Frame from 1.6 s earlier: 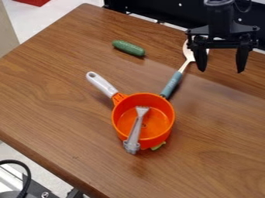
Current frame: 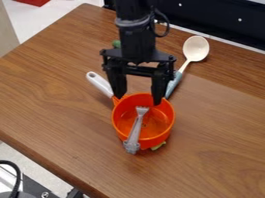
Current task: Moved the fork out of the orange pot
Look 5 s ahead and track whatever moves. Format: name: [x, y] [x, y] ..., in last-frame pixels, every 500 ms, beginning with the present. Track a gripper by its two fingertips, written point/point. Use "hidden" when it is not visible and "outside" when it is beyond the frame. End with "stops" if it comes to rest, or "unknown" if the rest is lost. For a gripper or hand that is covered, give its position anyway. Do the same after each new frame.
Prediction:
gray plastic fork: [136, 130] [136, 130] [135, 130] [132, 130] [130, 130] [132, 130] [135, 129] [123, 110] [112, 91] [81, 82] [68, 85]
black robot gripper: [120, 98]/[157, 105] [118, 112]/[155, 120] [118, 122]/[155, 131] [118, 124]/[155, 133] [118, 127]/[155, 136] [128, 128]/[150, 134] [136, 129]/[146, 132] [126, 112]/[136, 113] [116, 95]/[127, 95] [86, 85]/[96, 84] [70, 86]/[79, 84]

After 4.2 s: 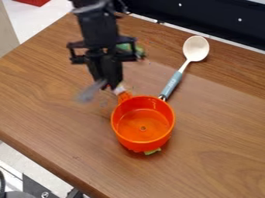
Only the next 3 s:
gray plastic fork: [97, 86] [70, 80] [72, 92] [79, 101] [80, 103] [80, 106] [80, 107]
black robot gripper: [103, 89]/[113, 89] [74, 82]/[84, 81] [71, 92]/[80, 89] [74, 99]/[83, 95] [64, 97]/[82, 89] [51, 94]/[80, 82] [43, 92]/[79, 77]

